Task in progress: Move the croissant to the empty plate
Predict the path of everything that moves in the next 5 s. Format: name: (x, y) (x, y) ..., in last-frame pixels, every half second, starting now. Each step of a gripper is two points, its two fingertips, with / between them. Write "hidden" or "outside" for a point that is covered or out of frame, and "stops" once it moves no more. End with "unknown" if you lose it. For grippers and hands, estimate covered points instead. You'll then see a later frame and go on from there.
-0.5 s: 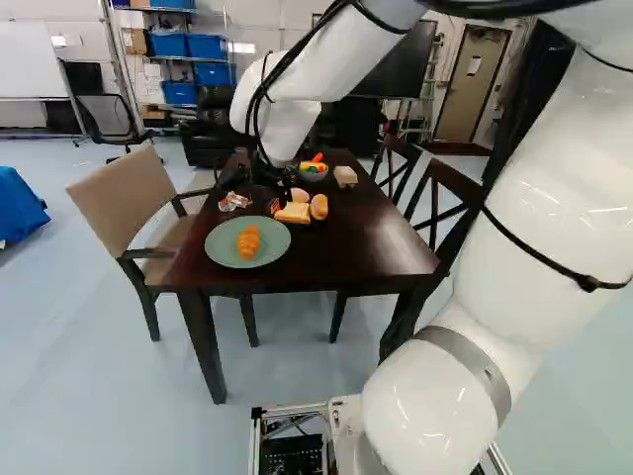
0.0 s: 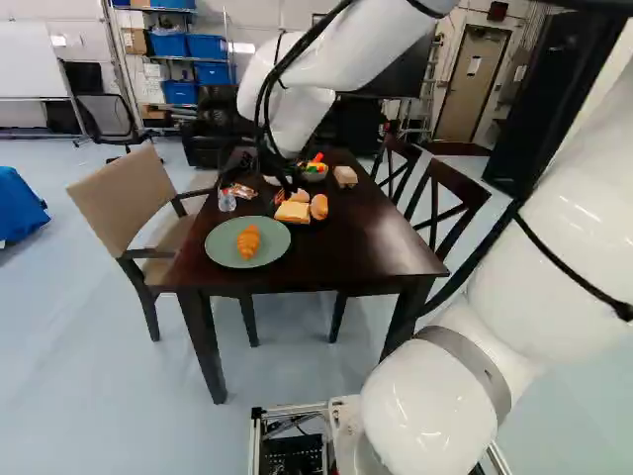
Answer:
robot's right gripper: (229, 195)/(277, 204) (247, 189)/(295, 200) (265, 190)/(312, 203) (283, 190)/(328, 204) (301, 189)/(344, 206) (318, 189)/(360, 207) (325, 189)/(366, 207) (326, 190)/(367, 208) (329, 194)/(370, 210) (332, 200)/(373, 212) (334, 206)/(376, 214)

